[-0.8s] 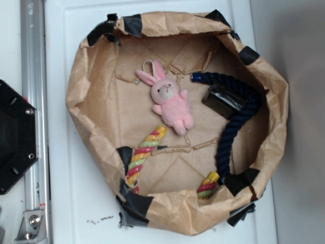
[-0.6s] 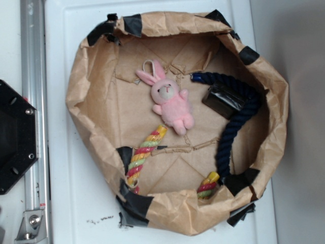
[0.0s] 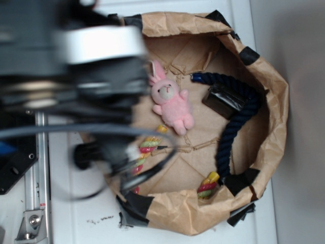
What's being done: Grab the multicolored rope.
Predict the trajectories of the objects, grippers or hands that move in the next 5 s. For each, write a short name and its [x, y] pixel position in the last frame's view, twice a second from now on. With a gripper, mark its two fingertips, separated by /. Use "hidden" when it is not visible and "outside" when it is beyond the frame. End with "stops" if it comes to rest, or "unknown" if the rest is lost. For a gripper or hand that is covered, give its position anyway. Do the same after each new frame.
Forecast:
multicolored twisted rope: [155, 169] [155, 169] [155, 169] [155, 169] [152, 168] [150, 166] [149, 166] [149, 166] [149, 166] [150, 166] [150, 158]
robot's right gripper: [82, 95]/[110, 158] [107, 99]/[145, 136] [121, 132]/[144, 174] [135, 136]/[159, 176] [127, 150]/[148, 182] [157, 125]/[166, 144] [175, 102]/[180, 117] [140, 118]/[158, 146] [130, 140]/[156, 174] [135, 149]/[153, 173] [140, 151]/[151, 168]

